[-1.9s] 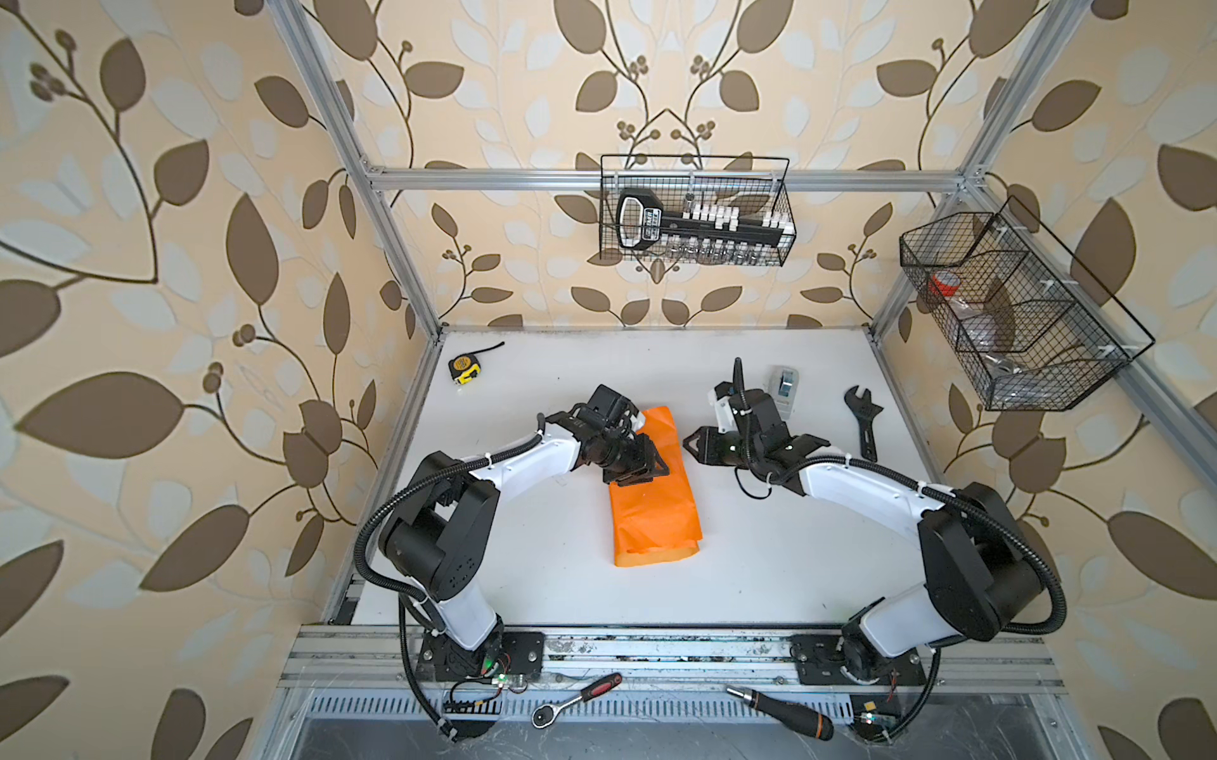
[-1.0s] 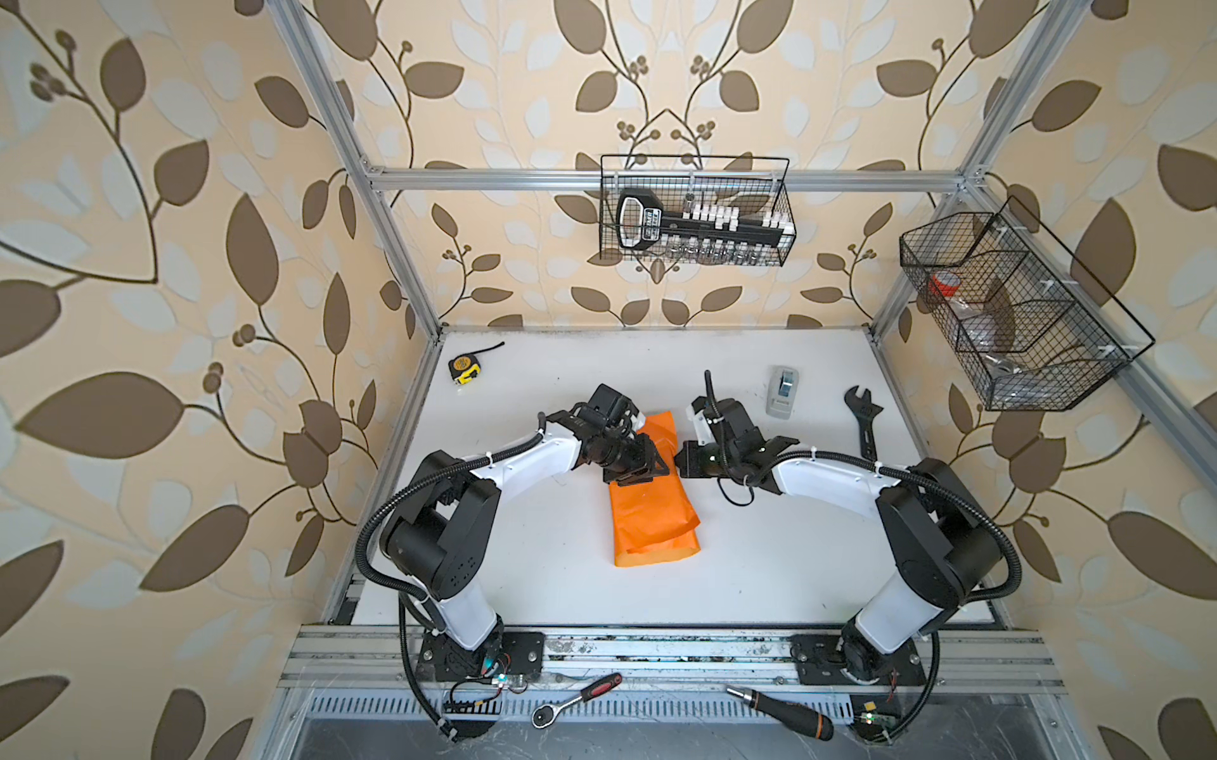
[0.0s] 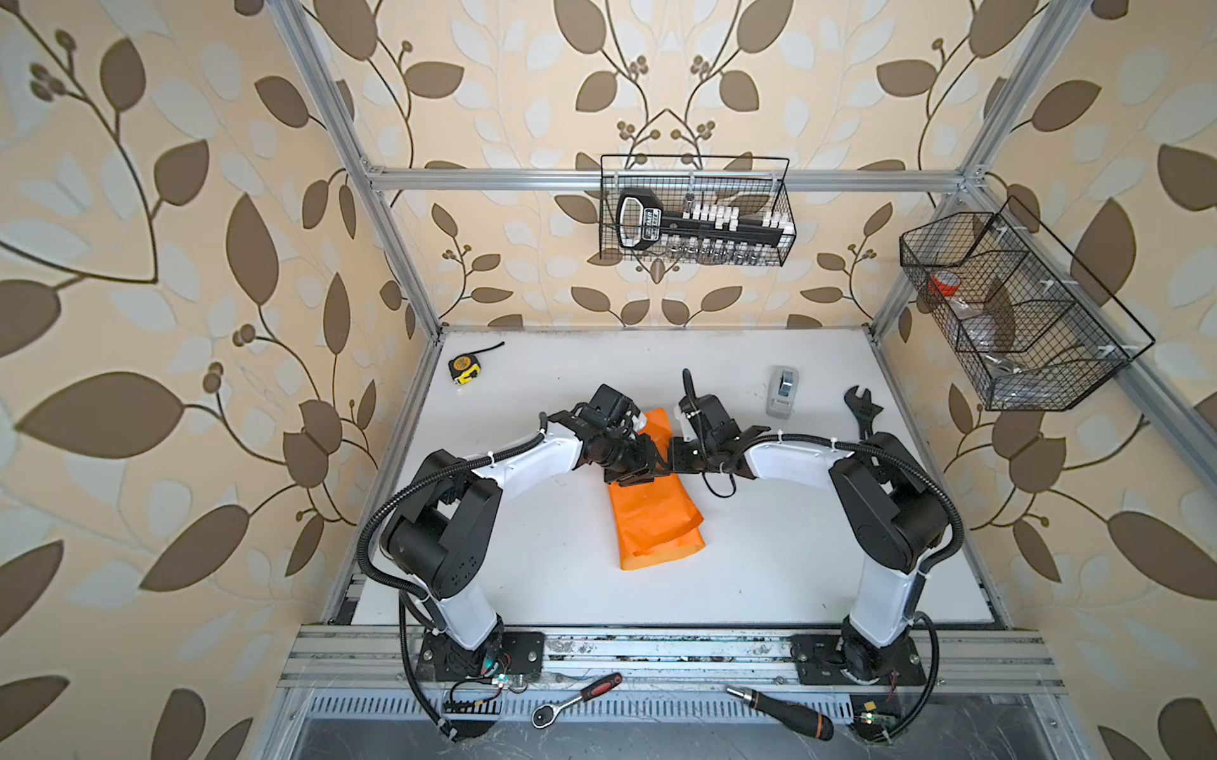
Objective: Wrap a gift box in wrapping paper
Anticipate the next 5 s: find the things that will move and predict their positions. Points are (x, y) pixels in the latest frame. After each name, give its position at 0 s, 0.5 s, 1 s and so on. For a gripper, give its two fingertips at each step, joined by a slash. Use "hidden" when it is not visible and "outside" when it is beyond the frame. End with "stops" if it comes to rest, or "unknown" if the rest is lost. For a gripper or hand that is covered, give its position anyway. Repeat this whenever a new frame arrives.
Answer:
robot's right gripper: (665, 459)/(666, 459) (698, 440)/(700, 441) (671, 456)/(671, 456) (667, 461)/(668, 461) (669, 466)/(673, 466) (686, 465)/(705, 466) (675, 442)/(682, 442) (654, 444)/(658, 444) (660, 428)/(663, 428) (680, 415)/(687, 416) (675, 474)/(688, 474)

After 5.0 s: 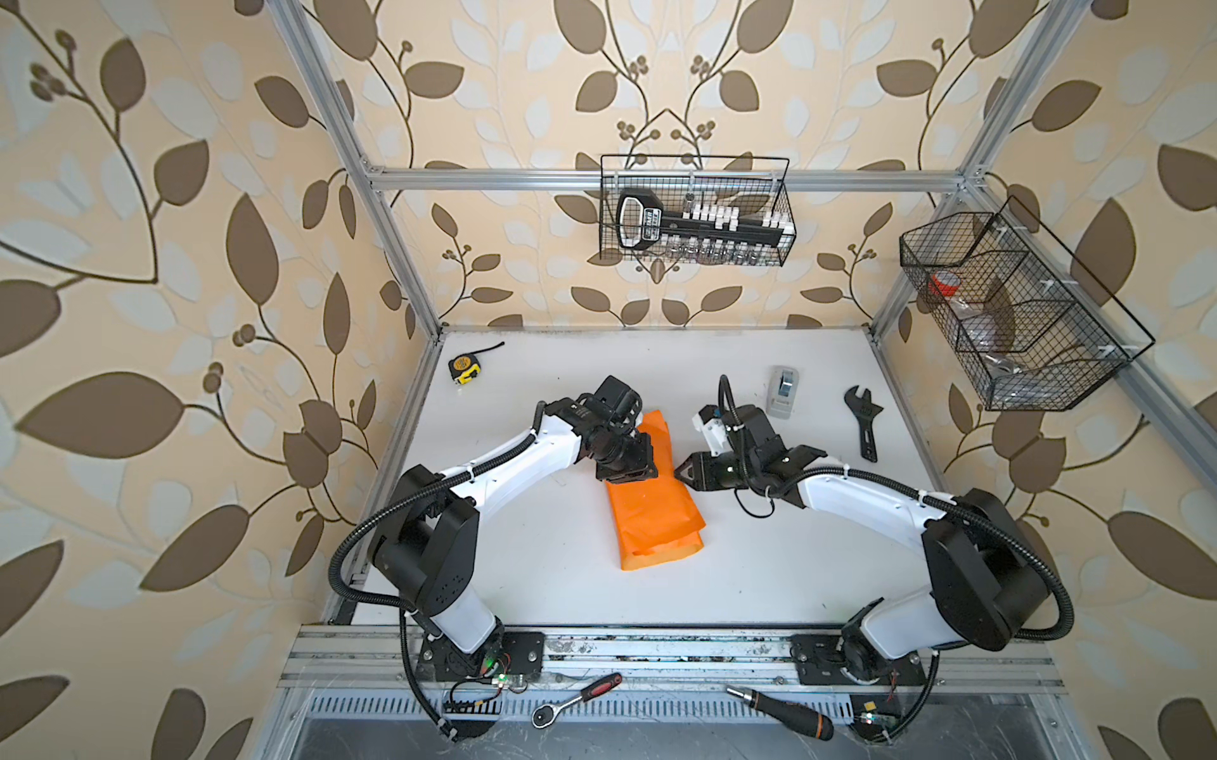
robot's left gripper: (647, 478)/(658, 475) (646, 489)/(657, 486) (647, 487)/(658, 484) (607, 477)/(636, 472) (600, 494)/(631, 483) (616, 474)/(644, 464) (601, 499)/(635, 488) (598, 532)/(629, 523) stops
robot's right gripper: (675, 474)/(688, 474) (689, 520)/(700, 519) (704, 535)/(719, 534) (693, 502)/(713, 500) (676, 496)/(695, 495) (671, 484)/(689, 484) (676, 512)/(698, 510) (682, 527)/(700, 527) (682, 523)/(695, 523) stops

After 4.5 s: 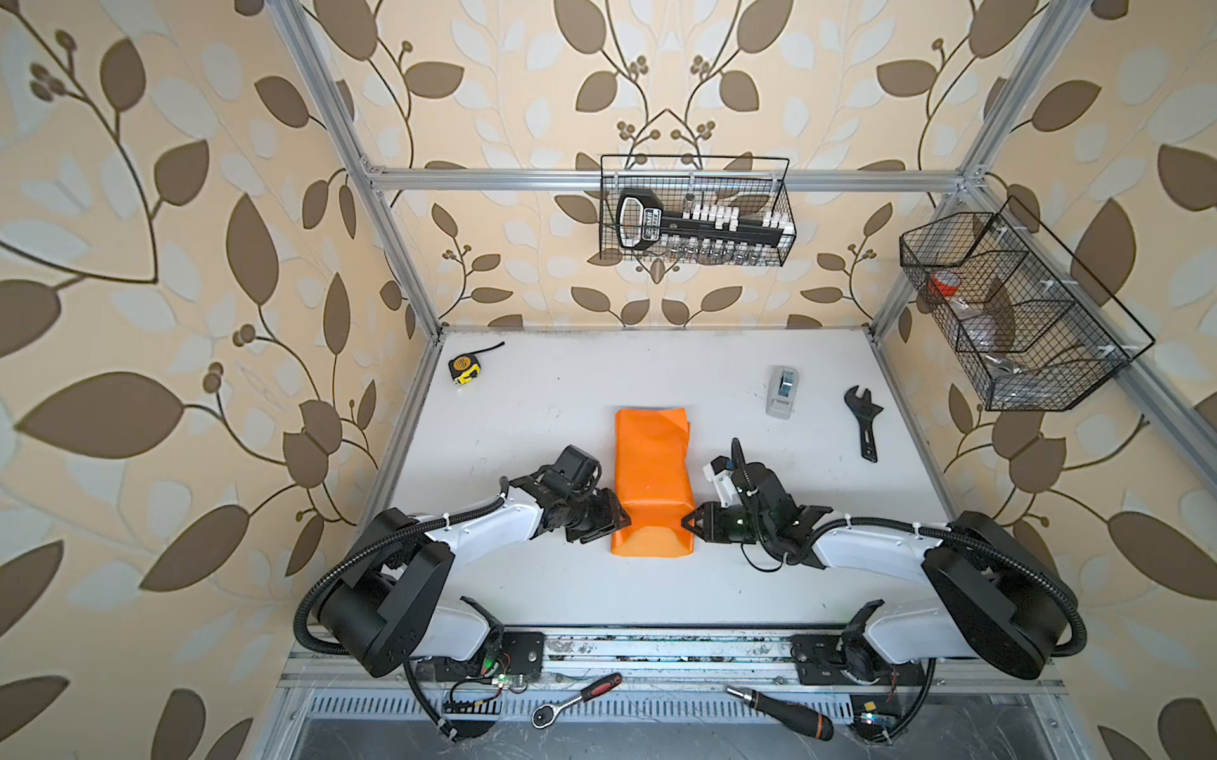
robot's left gripper: (611, 529)/(629, 521) (607, 532)/(627, 524) (621, 527)/(622, 526) (618, 529)/(628, 524) (610, 538)/(627, 529) (609, 542)/(629, 533) (618, 537)/(626, 533) (616, 538)/(629, 531) (595, 528)/(620, 522) (658, 493)/(687, 520) (659, 486)/(681, 523)
robot's right gripper: (683, 523)/(689, 523) (683, 520)/(686, 520) (680, 519)/(689, 521) (685, 521)/(685, 522) (683, 527)/(694, 529) (682, 532)/(693, 534) (683, 531)/(689, 532) (682, 530)/(692, 532) (696, 530)/(706, 531) (711, 535)/(726, 538) (706, 534)/(720, 537)

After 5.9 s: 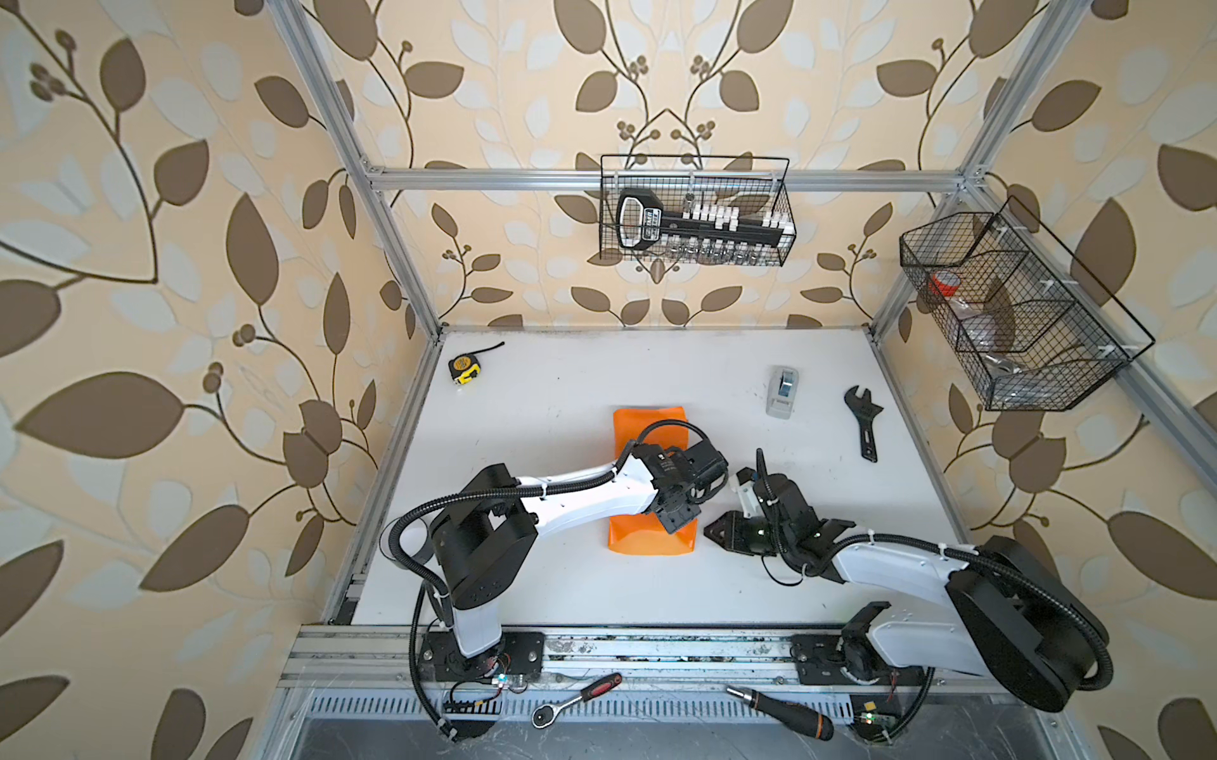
robot's left gripper: (659, 487)/(678, 515) (658, 485)/(677, 510) (651, 482)/(667, 502) (651, 481)/(665, 500) (651, 482)/(665, 499) (652, 482)/(665, 499) (652, 483)/(665, 499) (650, 481)/(663, 497) (650, 480)/(665, 497) (589, 490)/(622, 503) (588, 545)/(621, 543)
robot's right gripper: (705, 532)/(712, 534) (694, 520)/(699, 522) (689, 517)/(693, 518) (699, 508)/(700, 509) (680, 502)/(680, 502) (676, 503)/(676, 503) (668, 512)/(669, 512) stops

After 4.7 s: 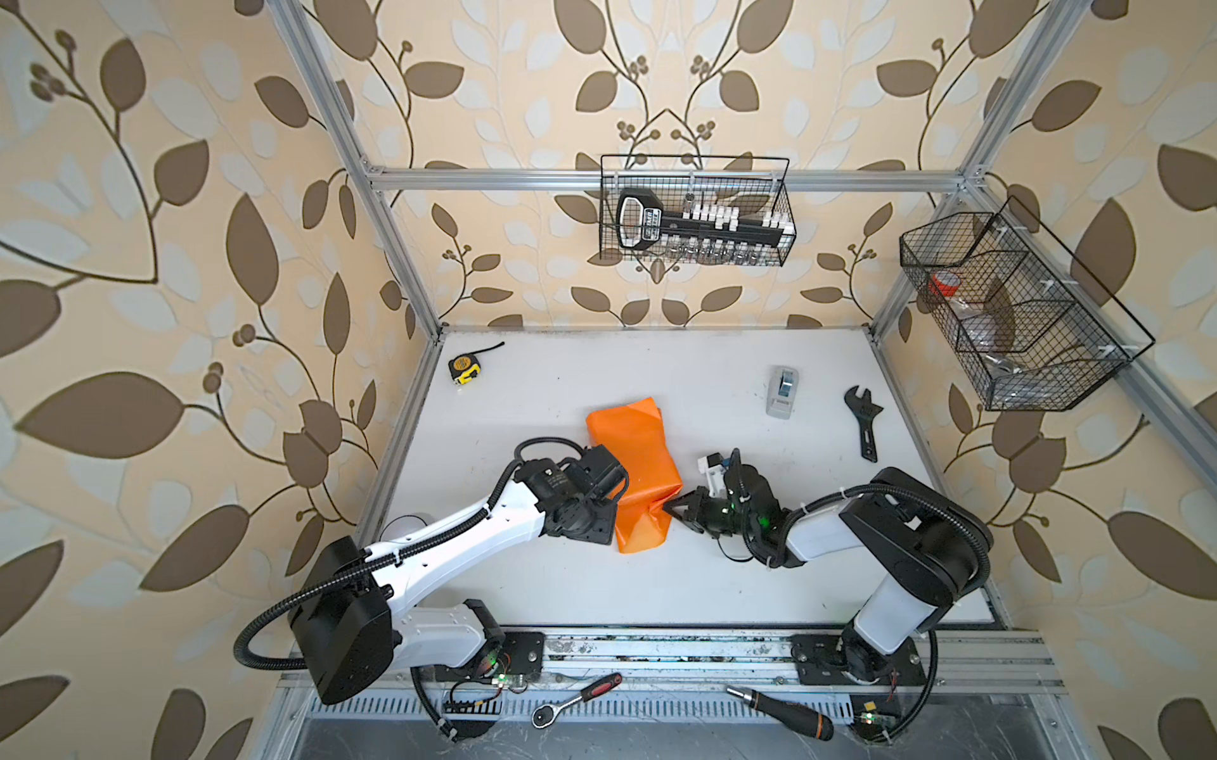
robot's left gripper: (574, 524)/(608, 529) (598, 535)/(629, 531) (604, 543)/(626, 538) (621, 536)/(625, 535) (615, 536)/(638, 530) (599, 538)/(605, 536) (601, 535)/(608, 532) (618, 526)/(630, 522) (618, 533)/(633, 524) (626, 530)/(644, 516) (639, 525)/(656, 509)

